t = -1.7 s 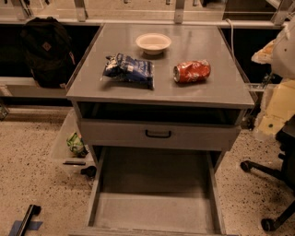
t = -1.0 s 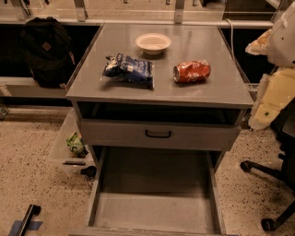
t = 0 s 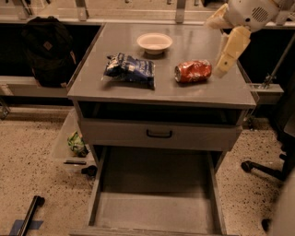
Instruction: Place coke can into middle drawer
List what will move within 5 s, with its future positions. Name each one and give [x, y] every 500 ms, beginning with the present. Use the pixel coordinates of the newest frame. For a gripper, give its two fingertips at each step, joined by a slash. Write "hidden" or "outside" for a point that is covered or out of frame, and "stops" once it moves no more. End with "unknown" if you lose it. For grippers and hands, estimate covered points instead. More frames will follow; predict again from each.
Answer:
robot gripper: [218, 75]/[206, 24] [201, 58]/[192, 10] [193, 47]/[188, 3] [191, 44]/[189, 0] [191, 49]/[192, 3] [190, 62]/[192, 21] [191, 71]/[194, 35] [192, 82]/[195, 51] [192, 88]/[193, 61] [189, 86]/[191, 64] [189, 84]/[190, 65]

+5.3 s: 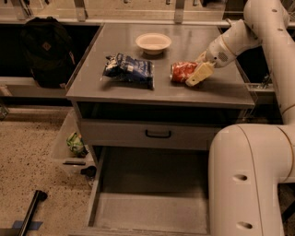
red coke can: [189, 73] [190, 73] [190, 74] [219, 71] [254, 68] [253, 80] [252, 93] [243, 114] [235, 134] [225, 154] [214, 169]
robot gripper: [189, 84]/[191, 65] [190, 85]/[192, 66] [190, 85]/[192, 66] [221, 85]/[222, 61] [255, 86]/[255, 56] [254, 99]/[253, 68] [253, 112]/[251, 81] [245, 132]/[242, 101] [237, 152]/[234, 122] [229, 170]/[225, 140] [220, 185]/[215, 154]

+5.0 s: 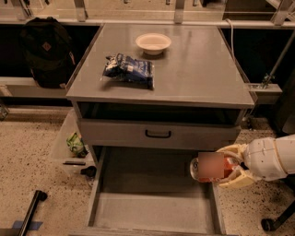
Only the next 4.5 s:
red coke can: [214, 169] [194, 174] [174, 179] [172, 181] [168, 186] [169, 185] [168, 186] [164, 194] stops
robot gripper: [220, 185]/[215, 154] [197, 188]/[194, 163] [177, 192]/[177, 169] [174, 194]/[176, 171] [172, 199]/[172, 178] [171, 197]/[172, 177] [170, 198]/[171, 179] [166, 205]/[168, 186] stops

